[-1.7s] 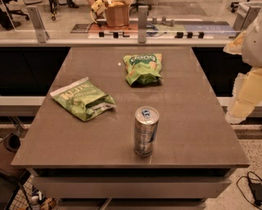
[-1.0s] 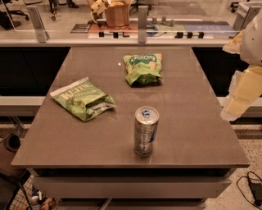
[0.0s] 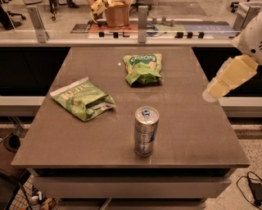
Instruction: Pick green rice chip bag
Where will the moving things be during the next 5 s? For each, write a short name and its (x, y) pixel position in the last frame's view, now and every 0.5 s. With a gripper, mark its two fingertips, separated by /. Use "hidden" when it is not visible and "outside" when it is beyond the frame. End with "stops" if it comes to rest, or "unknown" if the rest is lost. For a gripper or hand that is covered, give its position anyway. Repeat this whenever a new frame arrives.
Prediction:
robot gripper: (207, 97)/(233, 42) (192, 86)/(231, 40) (175, 80)/(220, 41) (159, 77)/(206, 43) (152, 75)/(198, 45) (144, 76)/(188, 49) (130, 82)/(171, 56) (118, 87)/(157, 61) (115, 82)/(152, 58) (115, 76)/(151, 55) (120, 73)/(155, 55)

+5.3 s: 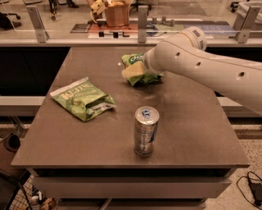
green Dang rice chip bag: (142, 69) (141, 67) (141, 66) (142, 65) (143, 65) (143, 65) (143, 65) (143, 65) (141, 63) (140, 58) (143, 49)
robot gripper: (123, 75)/(157, 57) (128, 79)/(160, 62) (130, 80)/(159, 64) (132, 79)/(151, 66) (132, 78)/(145, 68) (132, 78)/(142, 69) (132, 78)/(141, 69) (132, 78)/(141, 69) (133, 75)/(141, 66) (135, 70)/(142, 61) (140, 61)/(145, 53)

